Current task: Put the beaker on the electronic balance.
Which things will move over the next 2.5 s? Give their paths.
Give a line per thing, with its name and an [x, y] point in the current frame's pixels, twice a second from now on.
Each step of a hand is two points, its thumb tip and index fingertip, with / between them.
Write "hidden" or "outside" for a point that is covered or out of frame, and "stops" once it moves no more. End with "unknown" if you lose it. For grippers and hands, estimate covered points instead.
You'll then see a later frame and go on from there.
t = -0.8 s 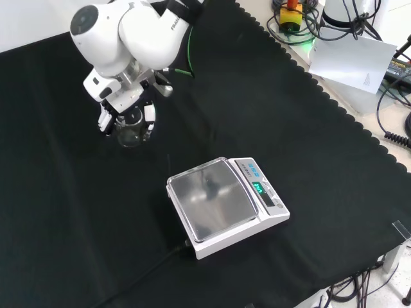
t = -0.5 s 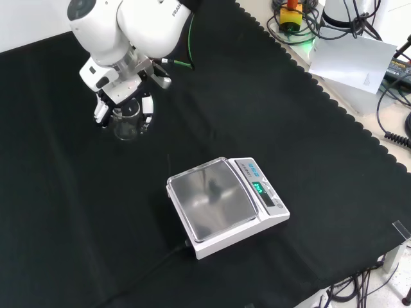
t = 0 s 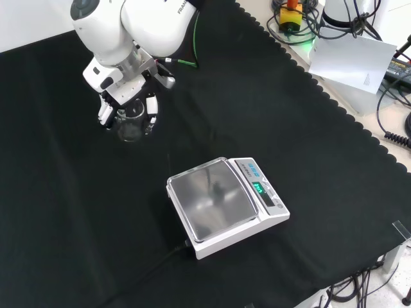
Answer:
clear glass beaker: [131, 121] [151, 131] [178, 145] [206, 160] [215, 171] [215, 176]
five-fingered robot hand: [147, 133]/[116, 123] [170, 141]/[137, 137] [198, 152]/[164, 157] [225, 165]/[194, 179] [233, 173]/[204, 191] [233, 176]/[204, 199]

